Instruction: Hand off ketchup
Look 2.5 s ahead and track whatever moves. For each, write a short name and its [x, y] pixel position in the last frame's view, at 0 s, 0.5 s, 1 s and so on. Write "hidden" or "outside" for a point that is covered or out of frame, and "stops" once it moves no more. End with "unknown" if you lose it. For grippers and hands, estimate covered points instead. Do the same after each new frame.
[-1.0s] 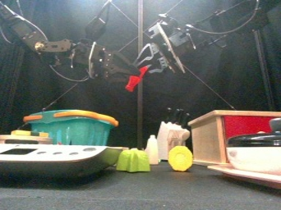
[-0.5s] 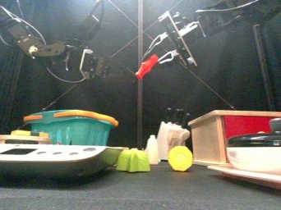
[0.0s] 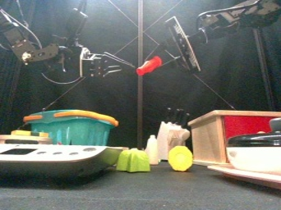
red toy ketchup bottle: [149, 66] [155, 65] [154, 63] [154, 60] [154, 61] [155, 66]
robot's left gripper: [119, 61] [125, 58] [136, 57] [139, 62] stops
robot's right gripper: [157, 60] [162, 64] [161, 61] [160, 57] [160, 58] [160, 63]

